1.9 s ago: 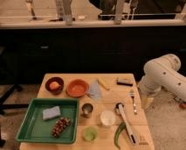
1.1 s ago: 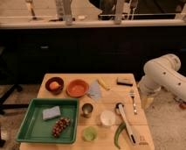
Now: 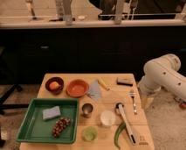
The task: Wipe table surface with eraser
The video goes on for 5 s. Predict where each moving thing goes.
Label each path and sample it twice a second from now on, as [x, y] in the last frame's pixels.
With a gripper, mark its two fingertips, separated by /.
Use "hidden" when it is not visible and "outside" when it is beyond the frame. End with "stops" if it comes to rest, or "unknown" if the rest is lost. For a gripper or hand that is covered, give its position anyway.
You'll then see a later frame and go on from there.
robot's right gripper: [143, 108]/[137, 87] [143, 108]/[137, 87] [143, 108]/[137, 87] [143, 107]/[138, 86] [143, 105]/[138, 84] [141, 102]/[136, 82] [139, 100]/[134, 80] [135, 97]/[131, 78] [131, 94]/[128, 75] [129, 91]/[125, 73] [129, 89]/[125, 72]

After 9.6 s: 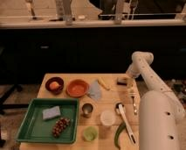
robot's right gripper: [128, 88]/[126, 74] [128, 89]/[126, 75] [128, 89]/[125, 76] [128, 90]/[125, 77] [127, 86]/[126, 80] [127, 83]/[127, 82] [127, 82]/[127, 81] [125, 82]/[125, 81] [122, 83]/[122, 82] [125, 83]/[124, 82] [125, 81]/[125, 80]

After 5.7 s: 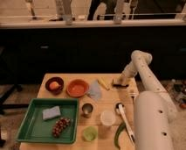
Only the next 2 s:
black and grey eraser: [121, 83] [122, 83] [124, 83] [124, 83] [121, 82]
robot's right gripper: [121, 82]/[121, 81] [124, 83]/[123, 82] [125, 83]/[125, 82] [125, 82]/[125, 81] [122, 81]/[122, 81]

